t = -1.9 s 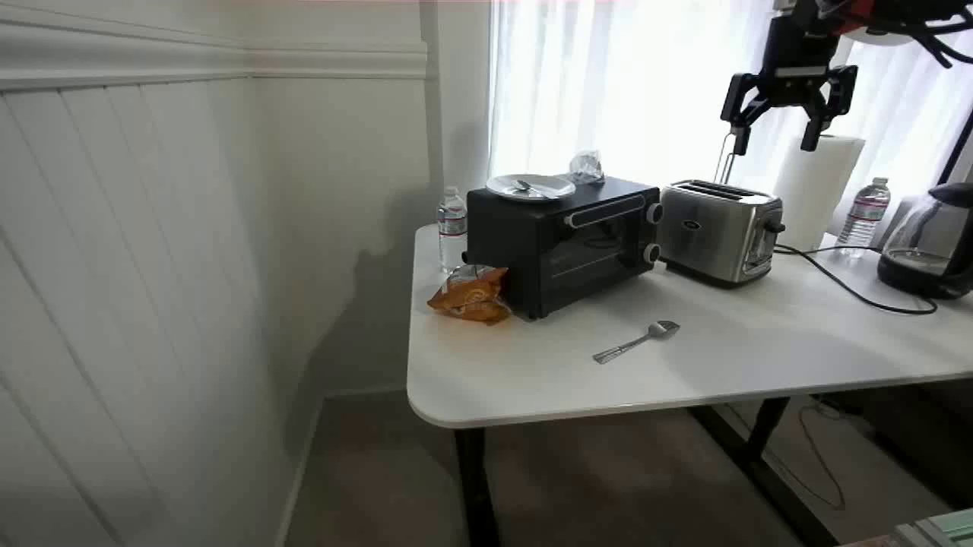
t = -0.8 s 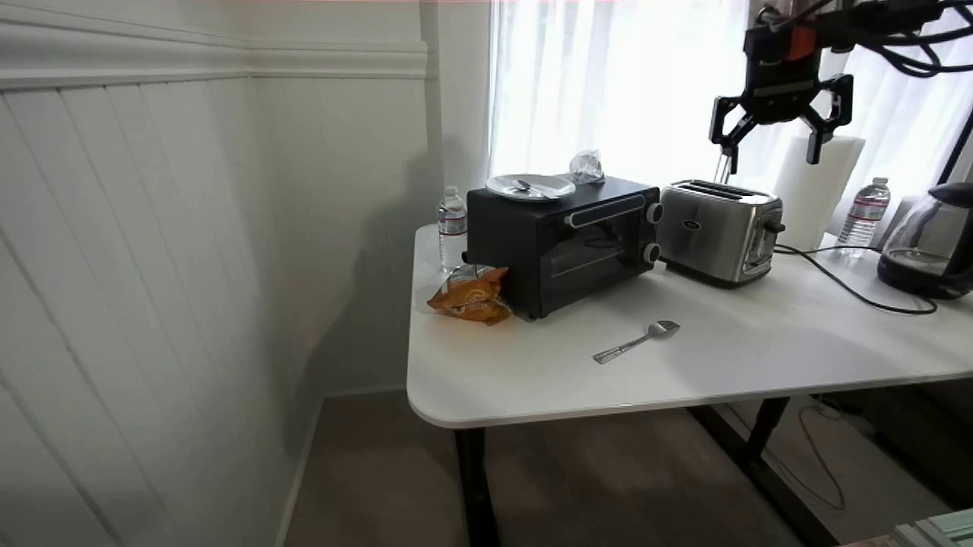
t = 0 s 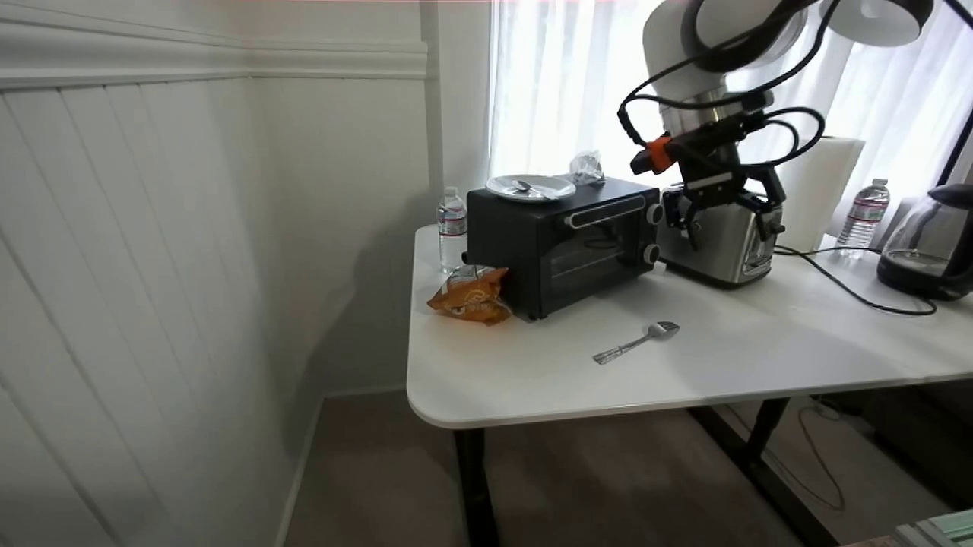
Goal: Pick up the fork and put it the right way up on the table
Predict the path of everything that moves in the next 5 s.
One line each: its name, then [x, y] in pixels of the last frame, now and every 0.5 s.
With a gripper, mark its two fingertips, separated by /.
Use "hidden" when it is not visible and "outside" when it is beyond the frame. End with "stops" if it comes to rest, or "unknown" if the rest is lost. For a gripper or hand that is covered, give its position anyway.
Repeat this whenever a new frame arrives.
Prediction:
gripper: [764, 237]/[702, 247] [734, 275]/[679, 281] [733, 278]/[678, 283] [716, 296]/[666, 296] [696, 312]/[650, 307] [691, 320]/[648, 312] [698, 330]/[653, 324] [704, 334]/[657, 328] [703, 337]/[662, 333] [699, 343]/[669, 341] [696, 348]/[674, 346]

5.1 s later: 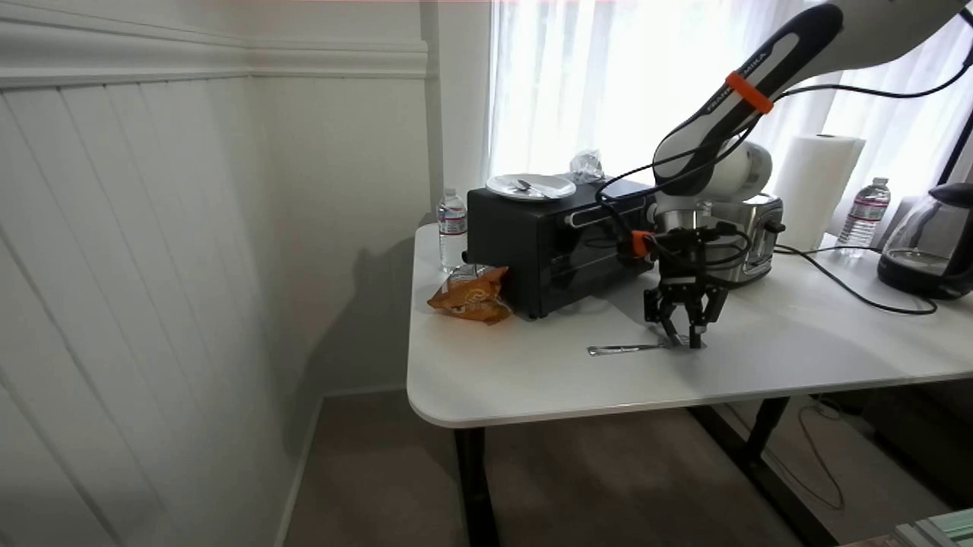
silver metal fork: [643, 346] [641, 346] [640, 345] [635, 325] [631, 305] [647, 285] [656, 280] [658, 267] [666, 269] [664, 279] [659, 290]
gripper: [696, 349]/[675, 347] [692, 351]/[678, 349] [687, 348]/[679, 348] [682, 329]/[679, 328] [673, 307]/[670, 306] [684, 289]/[682, 287] [690, 285]/[687, 283] [683, 275]/[681, 273] [680, 275]/[678, 273] [680, 286]/[676, 280] [678, 285]/[677, 283]

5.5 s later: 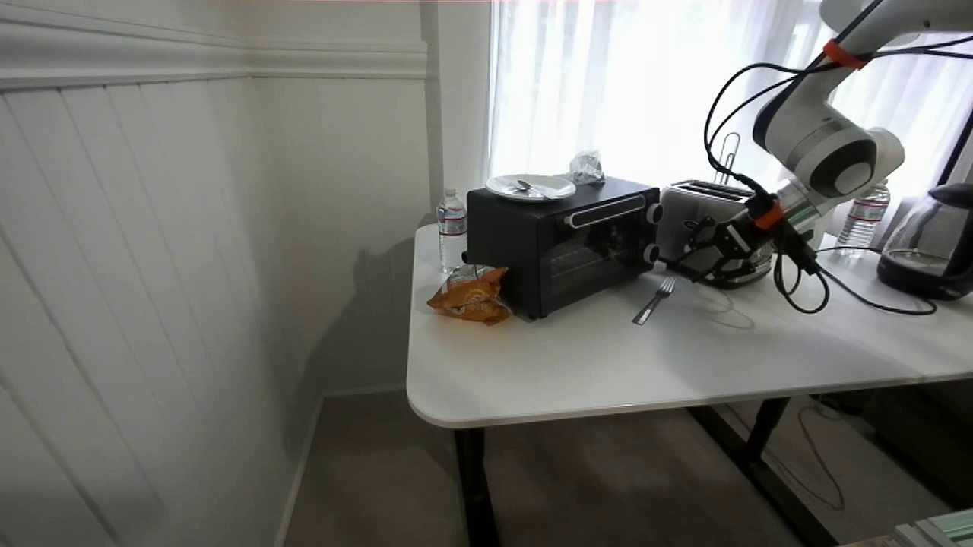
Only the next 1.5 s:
gripper: [693, 282]/[678, 265] [731, 283]/[691, 257] [738, 262]/[691, 239] [735, 237]/[689, 213]

